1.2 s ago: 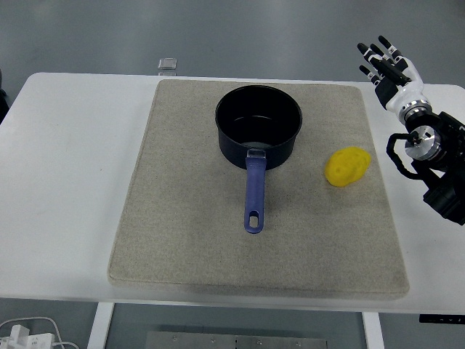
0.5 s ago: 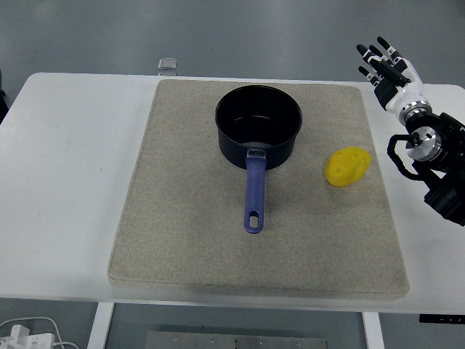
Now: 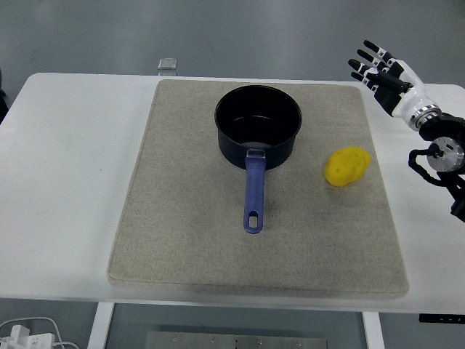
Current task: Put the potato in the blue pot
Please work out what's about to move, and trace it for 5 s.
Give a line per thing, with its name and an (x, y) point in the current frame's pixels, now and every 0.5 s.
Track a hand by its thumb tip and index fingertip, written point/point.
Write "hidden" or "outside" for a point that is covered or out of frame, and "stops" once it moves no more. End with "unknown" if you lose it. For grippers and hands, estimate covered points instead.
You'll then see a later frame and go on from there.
yellow potato: (347, 167) (347, 167) (347, 167) (347, 167) (347, 167) (347, 167) (347, 166) (346, 164) (348, 163) (349, 149) (338, 107)
five-fingered robot hand: (349, 63)/(365, 42) (363, 109)/(362, 71) (352, 155)/(334, 103) (345, 178)/(320, 129) (346, 179)/(323, 131) (345, 183)/(324, 137) (347, 185)/(327, 143) (347, 180)/(331, 144) (348, 181)/(333, 147) (348, 167)/(334, 132) (335, 127)/(323, 88)

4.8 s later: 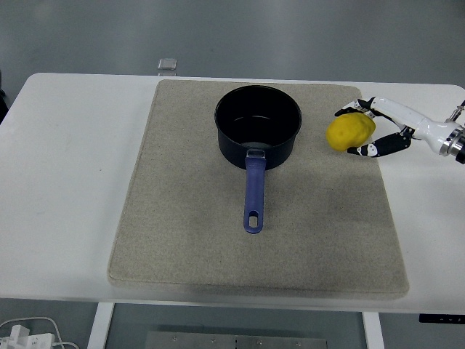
yellow potato: (350, 132) (313, 86) (253, 91) (240, 94) (245, 102) (247, 107) (246, 110) (242, 131) (237, 129) stops
five-fingered robot hand: (348, 151)/(336, 114) (310, 106)/(299, 66) (251, 111)/(239, 71) (237, 113)/(227, 75) (242, 121)/(233, 83) (243, 127)/(235, 89) (243, 126)/(235, 86) (245, 123)/(236, 69) (255, 106)/(254, 53) (299, 54)/(323, 15) (347, 28)/(373, 20)

